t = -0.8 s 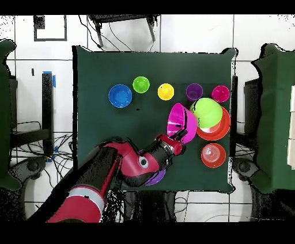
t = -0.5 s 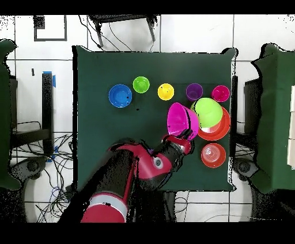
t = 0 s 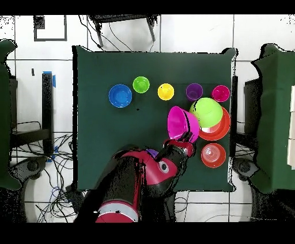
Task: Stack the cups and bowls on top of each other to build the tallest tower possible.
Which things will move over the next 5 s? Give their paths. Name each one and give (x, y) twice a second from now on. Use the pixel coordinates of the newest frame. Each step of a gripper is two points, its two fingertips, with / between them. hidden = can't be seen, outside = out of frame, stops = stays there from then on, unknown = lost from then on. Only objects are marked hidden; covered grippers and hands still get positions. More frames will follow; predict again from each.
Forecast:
large magenta bowl: (183, 125) (180, 124) (178, 124) (178, 125) (179, 127) (179, 128) (178, 131) (179, 134) (179, 135) (178, 136) (176, 135)
black two-finger gripper: (191, 133)/(187, 132) (183, 128)/(179, 128) (177, 125)/(173, 125) (176, 127)/(172, 128) (177, 131)/(173, 131) (176, 134)/(172, 133) (174, 139)/(170, 138) (174, 143)/(171, 141) (174, 145)/(171, 143) (172, 147)/(169, 145) (168, 145)/(165, 143)

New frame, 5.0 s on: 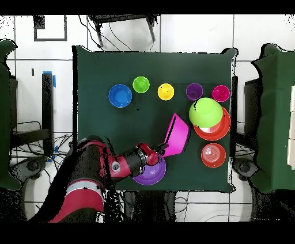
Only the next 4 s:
large magenta bowl: (176, 135) (167, 133) (159, 131) (158, 132) (159, 133) (162, 131) (166, 127) stops
black two-finger gripper: (168, 145)/(165, 143) (157, 140)/(155, 141) (145, 137)/(145, 139) (145, 140)/(145, 144) (146, 142)/(146, 146) (150, 139)/(150, 143) (155, 135)/(154, 138) (157, 133)/(155, 136) (157, 133)/(155, 136)

